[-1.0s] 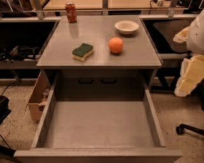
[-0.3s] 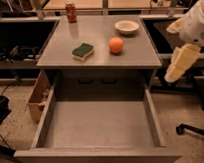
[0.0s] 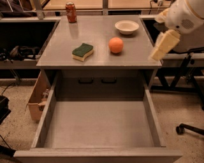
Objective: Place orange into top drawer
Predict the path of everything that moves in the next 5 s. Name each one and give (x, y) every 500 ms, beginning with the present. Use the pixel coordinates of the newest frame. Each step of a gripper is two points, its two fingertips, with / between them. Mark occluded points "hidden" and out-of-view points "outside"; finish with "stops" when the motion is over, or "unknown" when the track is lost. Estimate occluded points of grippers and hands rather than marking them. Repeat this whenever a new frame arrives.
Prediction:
orange: (116, 45) (116, 45) (116, 45) (116, 45) (116, 45) (115, 45) (115, 45) (114, 45) (117, 39) (124, 51) (131, 64)
robot gripper: (152, 59)/(156, 19) (130, 48)/(139, 14) (114, 46)/(125, 18) (109, 48)/(119, 23) (107, 50)/(117, 29) (107, 51)/(116, 33) (107, 51)/(115, 35) (106, 51)/(113, 37) (109, 44)/(116, 32) (114, 59)/(121, 43) (119, 74)/(127, 54)

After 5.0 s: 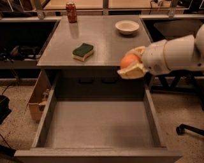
orange: (131, 64) (133, 91) (132, 102) (125, 104) (114, 108) (108, 111) (105, 112) (105, 113) (106, 114) (110, 116) (106, 116)
robot gripper: (119, 74)/(127, 54) (123, 99)/(129, 82) (122, 109)/(128, 93) (116, 111)/(122, 95) (107, 116)/(112, 100) (100, 120)/(105, 103) (98, 121)/(103, 104) (98, 121)/(103, 104) (98, 123)/(103, 104) (98, 129)/(107, 97) (99, 127)/(109, 91)

